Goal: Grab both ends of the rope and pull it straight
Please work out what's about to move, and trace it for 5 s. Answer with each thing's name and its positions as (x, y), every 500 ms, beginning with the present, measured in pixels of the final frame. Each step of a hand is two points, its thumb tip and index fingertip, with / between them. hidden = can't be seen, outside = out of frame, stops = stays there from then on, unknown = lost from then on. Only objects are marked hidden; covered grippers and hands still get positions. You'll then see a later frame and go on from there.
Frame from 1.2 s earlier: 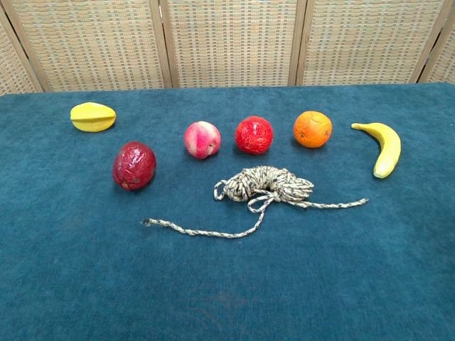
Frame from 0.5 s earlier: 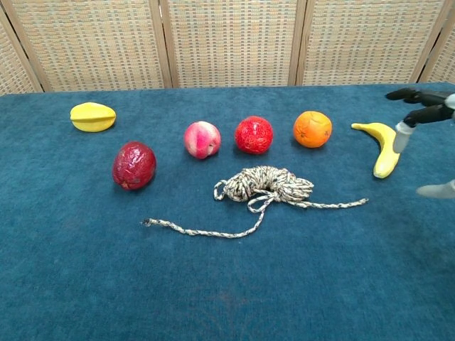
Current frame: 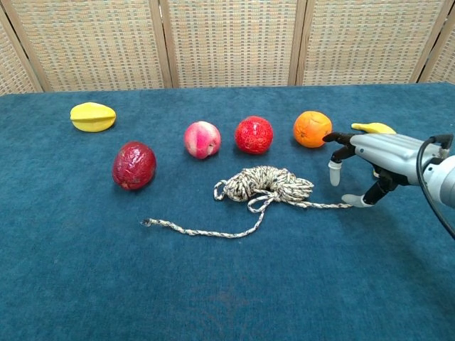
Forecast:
left robot hand: outside outside outside outside outside outside (0, 222)/(41, 129) (90, 224)/(111, 194) (142, 225)/(154, 210) (171, 232)/(181, 221) (180, 232)/(185, 225)
right robot hand: (343, 198)/(335, 185) (342, 203)/(337, 197) (347, 201)/(344, 199) (349, 202)/(346, 200) (348, 206)/(345, 203) (348, 202)/(346, 199) (355, 200)/(353, 197) stops

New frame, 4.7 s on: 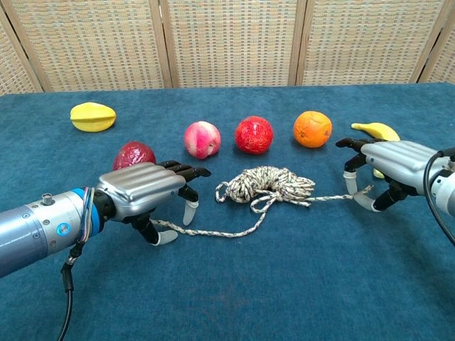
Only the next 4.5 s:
speckled rope bundle: (263, 191) (264, 191) (265, 191) (265, 191) (259, 185) (253, 185) (241, 174) (237, 171) (242, 181) (247, 194)
left robot hand: (176, 234)/(186, 224) (182, 230)/(185, 226) (186, 229)/(189, 226) (185, 229)/(188, 226) (135, 187)/(138, 184) (71, 146)/(74, 142) (36, 136)/(38, 133) (25, 137)/(27, 133) (16, 155)/(46, 109) outside
right robot hand: (355, 197)/(353, 194) (355, 196)/(353, 193) (355, 194)/(354, 191) (355, 192)/(353, 189) (361, 182)/(359, 179) (375, 170)/(373, 167) (406, 157)/(403, 154) (425, 150)/(422, 147) (431, 167)/(409, 121) outside

